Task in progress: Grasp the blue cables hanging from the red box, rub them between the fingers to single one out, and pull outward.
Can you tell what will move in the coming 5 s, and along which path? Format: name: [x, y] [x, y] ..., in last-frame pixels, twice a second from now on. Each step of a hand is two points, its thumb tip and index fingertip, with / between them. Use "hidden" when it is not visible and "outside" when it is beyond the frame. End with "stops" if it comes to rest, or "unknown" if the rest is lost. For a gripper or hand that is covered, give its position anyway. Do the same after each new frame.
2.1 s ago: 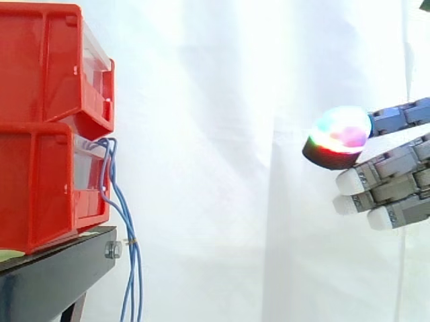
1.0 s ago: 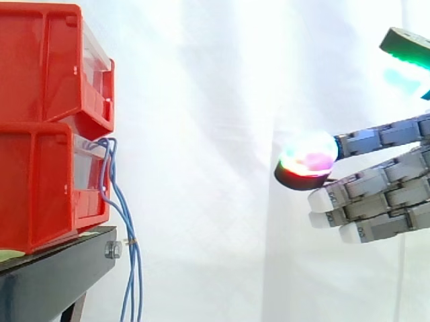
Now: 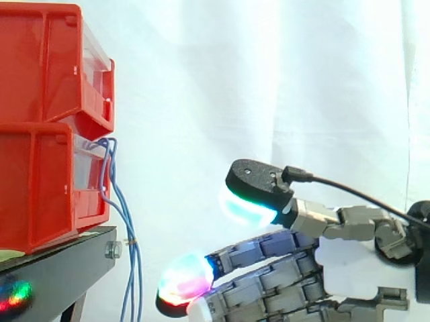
blue cable: [126, 218] [126, 218] [128, 218] [129, 218] [131, 218] [133, 218] [134, 218] [141, 216] [155, 211] [169, 206] [170, 202]
blue cable with orange tag: [125, 220] [125, 220] [126, 220] [127, 220] [129, 220] [131, 220] [133, 220] [140, 218] [155, 213] [170, 208] [173, 204]
blue cable: [129, 217] [129, 217] [130, 217] [131, 217] [133, 217] [134, 217] [136, 217] [143, 215] [156, 210] [169, 205] [171, 201]
robot hand: [227, 200]/[177, 278] [184, 214]/[134, 289] [158, 245]/[107, 311] [150, 253]/[101, 314] [142, 243]/[96, 305] [137, 229]/[98, 287] [135, 227]/[101, 277] [139, 225]/[107, 266] [152, 206]/[119, 244] [164, 188]/[131, 222] [163, 187]/[131, 207]

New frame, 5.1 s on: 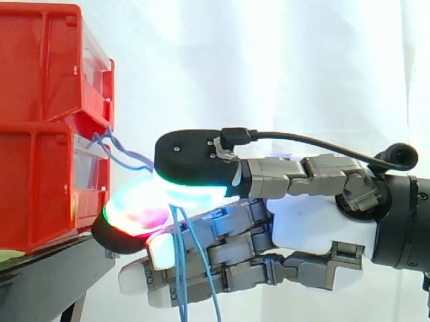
blue cable: [169, 201] [183, 192] [190, 196] [196, 201] [200, 204] [202, 211] [203, 220] [223, 207] [243, 195] [251, 183] [259, 171]
blue cable with orange tag: [173, 203] [187, 193] [191, 198] [195, 203] [199, 205] [200, 212] [200, 220] [221, 207] [242, 195] [250, 182] [258, 170]
blue cable: [171, 200] [184, 191] [191, 195] [198, 200] [201, 204] [203, 210] [204, 219] [224, 206] [245, 193] [252, 181] [260, 169]
robot hand: [163, 188]/[130, 204] [165, 160]/[141, 192] [176, 177]/[160, 213] [192, 208]/[180, 235] [200, 186]/[193, 243] [210, 196]/[204, 261] [227, 228]/[216, 291] [239, 206]/[231, 263] [251, 184]/[245, 235] [251, 166]/[244, 216] [251, 147]/[243, 196]

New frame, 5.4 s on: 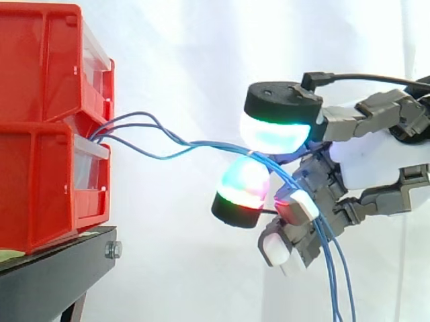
blue cable: [265, 161] [265, 146] [265, 131] [263, 122] [264, 127] [269, 138] [274, 138] [271, 135] [268, 144] [266, 148] [261, 155]
blue cable with orange tag: [265, 160] [269, 146] [273, 132] [268, 122] [266, 126] [270, 136] [281, 141] [273, 135] [276, 143] [278, 147] [267, 152]
blue cable: [266, 160] [266, 145] [267, 130] [264, 121] [265, 126] [271, 137] [275, 137] [274, 135] [273, 144] [273, 149] [267, 157]
robot hand: [251, 133]/[242, 181] [248, 120]/[236, 160] [246, 107]/[230, 140] [236, 94]/[226, 130] [236, 100]/[232, 138] [246, 118]/[243, 154] [263, 131]/[242, 152] [245, 103]/[242, 152] [243, 125]/[241, 159] [248, 123]/[240, 164] [249, 120]/[241, 176]

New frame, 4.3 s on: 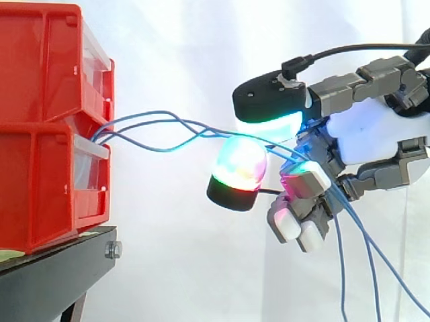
blue cable: [267, 149] [263, 146] [257, 167] [252, 187] [254, 181] [270, 163] [274, 138] [276, 114] [284, 114] [278, 118] [278, 120]
blue cable with orange tag: [284, 148] [270, 144] [262, 165] [257, 182] [259, 177] [278, 163] [287, 141] [291, 117] [290, 115] [291, 127] [284, 127]
blue cable: [274, 149] [270, 149] [262, 170] [257, 189] [259, 183] [276, 164] [279, 139] [280, 115] [290, 116] [289, 121] [284, 122]
robot hand: [246, 131]/[239, 162] [250, 111]/[242, 166] [247, 134]/[239, 190] [250, 158]/[240, 214] [251, 162]/[243, 208] [266, 155]/[261, 185] [262, 115]/[262, 159] [251, 83]/[256, 134] [256, 93]/[260, 129] [260, 95]/[257, 132] [252, 102]/[256, 134]

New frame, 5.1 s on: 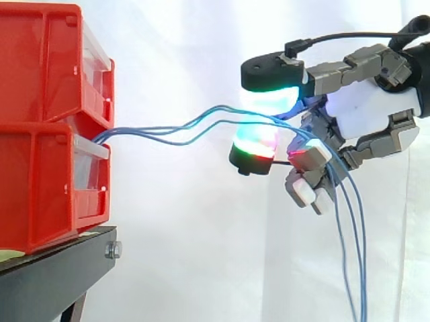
blue cable: [278, 121] [281, 123] [276, 118] [277, 119] [269, 117] [271, 115] [272, 108] [275, 102] [277, 106] [281, 116] [283, 121]
blue cable with orange tag: [282, 126] [278, 134] [278, 129] [284, 126] [283, 129] [279, 132] [283, 126] [281, 131] [285, 133] [292, 134] [280, 145]
blue cable: [282, 123] [281, 131] [279, 123] [284, 122] [282, 126] [279, 128] [283, 122] [280, 125] [284, 128] [290, 131] [296, 129]
robot hand: [250, 103]/[255, 134] [263, 114]/[255, 135] [264, 101]/[253, 131] [244, 74]/[251, 130] [259, 111]/[251, 132] [274, 119]/[250, 129] [274, 108]/[252, 122] [285, 121]/[256, 117] [284, 123]/[261, 121] [275, 117]/[266, 131] [267, 109]/[270, 135]

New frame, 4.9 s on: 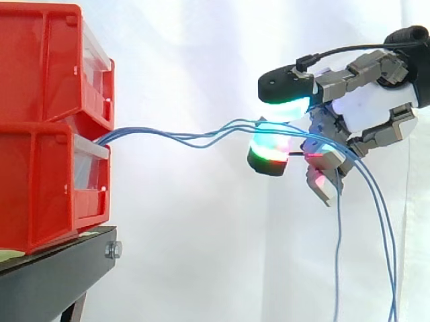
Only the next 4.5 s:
blue cable: [284, 125] [281, 108] [283, 102] [291, 114] [289, 113] [275, 117] [254, 128] [254, 178] [249, 174] [245, 150]
blue cable with orange tag: [297, 135] [212, 184] [145, 224] [140, 220] [140, 220] [139, 220] stops
blue cable: [296, 133] [296, 115] [295, 104] [293, 112] [302, 113] [238, 156] [144, 221] [126, 219] [112, 216] [115, 216]
robot hand: [267, 113]/[270, 138] [267, 94]/[268, 124] [268, 85]/[268, 118] [274, 102]/[272, 130] [275, 103]/[273, 129] [267, 109]/[263, 133] [255, 122]/[249, 148] [269, 178]/[262, 203] [265, 173]/[251, 200] [256, 147]/[241, 174]

